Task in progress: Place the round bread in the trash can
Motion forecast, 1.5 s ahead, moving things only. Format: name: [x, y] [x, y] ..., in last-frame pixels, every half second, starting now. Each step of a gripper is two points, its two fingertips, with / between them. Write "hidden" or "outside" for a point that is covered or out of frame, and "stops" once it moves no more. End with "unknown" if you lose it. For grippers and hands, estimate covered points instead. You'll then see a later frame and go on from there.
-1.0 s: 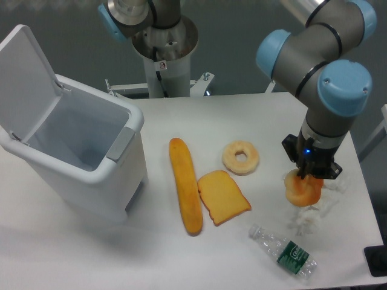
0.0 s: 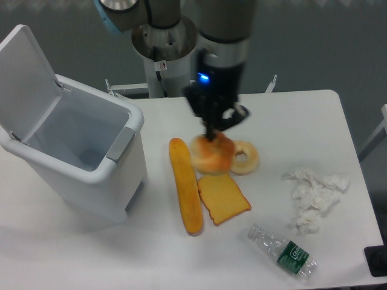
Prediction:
round orange bread roll: [213, 153] [113, 137] [86, 149] [94, 163]
robot gripper: [209, 139]/[215, 140] [112, 120]/[117, 122] [64, 101]/[72, 109] [82, 95]/[123, 121]

